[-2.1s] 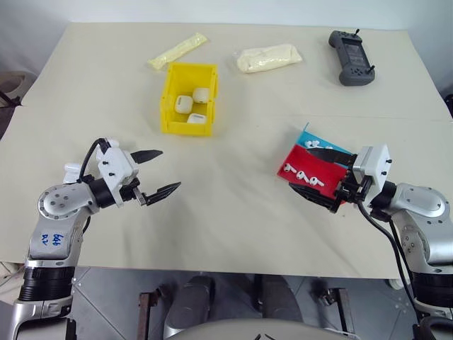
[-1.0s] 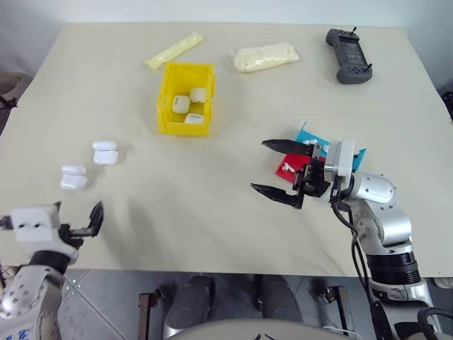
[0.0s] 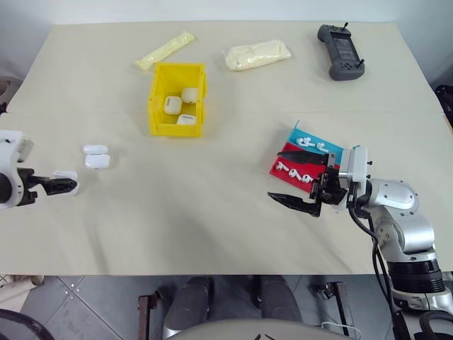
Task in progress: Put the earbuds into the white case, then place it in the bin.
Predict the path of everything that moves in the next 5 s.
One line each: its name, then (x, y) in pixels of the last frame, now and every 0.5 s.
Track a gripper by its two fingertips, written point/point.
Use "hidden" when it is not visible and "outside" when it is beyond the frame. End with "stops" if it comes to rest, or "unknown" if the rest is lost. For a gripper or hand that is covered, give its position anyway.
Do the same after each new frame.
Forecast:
white earbud charging case: (65, 183) (67, 182) (69, 181) (139, 160) (244, 164) (271, 171) (271, 174) (275, 173) (275, 171) (275, 169) (269, 169)
white earbud: (308, 178) (308, 178) (308, 178) (320, 182) (320, 182) (315, 180) (320, 181) (320, 181) hidden hidden hidden
white earbud: (322, 147) (322, 147) (322, 147) hidden (335, 152) (329, 148) (335, 150) hidden hidden hidden hidden
red and blue tray: (314, 162) (314, 162) (314, 162) (326, 168) (326, 168) (322, 165) (326, 166) (326, 166) (324, 165) stops
left gripper: (69, 182)/(78, 184) (74, 184)/(83, 187) (76, 185)/(86, 188) (132, 155)/(157, 174) (239, 151)/(256, 180) (267, 155)/(281, 190) (267, 159)/(281, 192) (269, 159)/(285, 191) (269, 157)/(285, 189) (269, 155)/(285, 188) (264, 155)/(279, 188)
right gripper: (277, 153)/(267, 193) (276, 152)/(265, 192) (276, 152)/(264, 192) (307, 145)/(292, 183) (369, 171)/(345, 203) (372, 179)/(346, 208) (327, 171)/(313, 197) (317, 169)/(312, 190) (316, 172)/(313, 186) (314, 175)/(314, 181) (302, 161)/(299, 169)

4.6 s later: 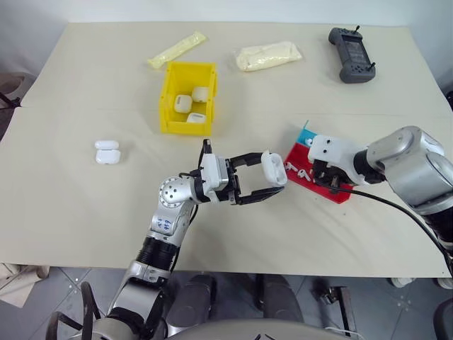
white earbud charging case: (274, 169) (268, 169) (264, 170) (265, 170) (265, 173) (260, 171) (256, 169) (257, 165) (262, 164) (261, 163) (259, 161)
white earbud: hidden hidden (284, 150) (270, 152) (270, 158) (264, 160) (258, 161) (259, 157) (263, 157) (262, 155) (260, 153)
left gripper: (268, 154)/(285, 187) (264, 155)/(278, 189) (260, 156)/(273, 190) (261, 157)/(275, 192) (262, 159)/(275, 194) (257, 158)/(270, 191) (251, 156)/(265, 188) (252, 152)/(267, 184) (256, 153)/(273, 183) (255, 152)/(272, 181) (253, 150)/(271, 178)
right gripper: (314, 175)/(314, 181) (299, 158)/(296, 166) (284, 144)/(277, 154) (271, 144)/(263, 156) (270, 151)/(263, 161) (320, 162)/(304, 182) (370, 173)/(345, 202) (387, 139)/(363, 168) (346, 133)/(332, 159) (341, 125)/(327, 148) (340, 126)/(328, 146)

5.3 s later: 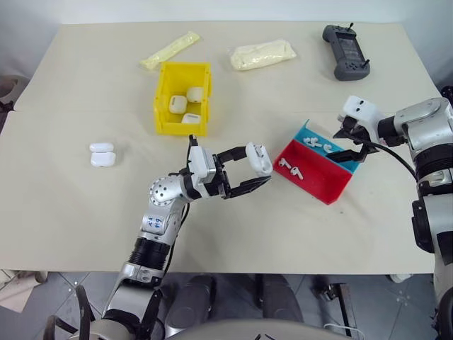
white earbud charging case: (259, 159) (258, 159) (258, 159) (258, 159) (262, 156) (264, 155) (265, 154) (265, 157) (267, 149) (239, 167) (250, 177)
white earbud: (260, 152) (259, 151) (259, 151) (259, 151) (263, 148) (266, 148) (268, 147) (268, 149) (269, 142) (241, 161) hidden
white earbud: (328, 149) (325, 150) (326, 149) (327, 147) (331, 132) (289, 136) (273, 152) (273, 159) (273, 155) (244, 171) hidden
left gripper: (253, 149)/(271, 177) (252, 148)/(270, 176) (252, 148)/(270, 176) (252, 148)/(270, 176) (255, 144)/(273, 174) (258, 144)/(274, 174) (260, 144)/(275, 173) (260, 147)/(275, 176) (261, 140)/(276, 170) (238, 156)/(243, 182) (250, 166)/(253, 192)
right gripper: (333, 137)/(326, 156) (330, 137)/(321, 157) (329, 140)/(323, 154) (329, 143)/(325, 151) (331, 128)/(327, 135) (293, 126)/(288, 132) (275, 144)/(271, 149) (277, 153)/(272, 159) (278, 159)/(272, 170) (281, 173)/(278, 176) (251, 170)/(249, 174)

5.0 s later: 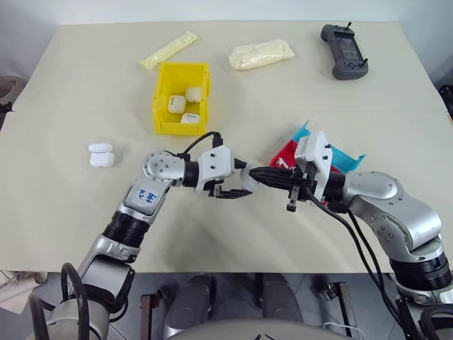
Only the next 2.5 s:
white earbud charging case: (250, 177) (233, 155) (216, 132) (193, 105) (190, 107) (188, 108)
left gripper: (250, 166)/(253, 192) (230, 145)/(240, 169) (210, 124)/(226, 146) (184, 99)/(207, 117) (183, 99)/(206, 122) (183, 115)/(201, 144)
right gripper: (251, 170)/(249, 174) (278, 163)/(268, 174) (306, 155)/(288, 175) (330, 149)/(301, 177) (330, 149)/(300, 176) (324, 150)/(294, 178)

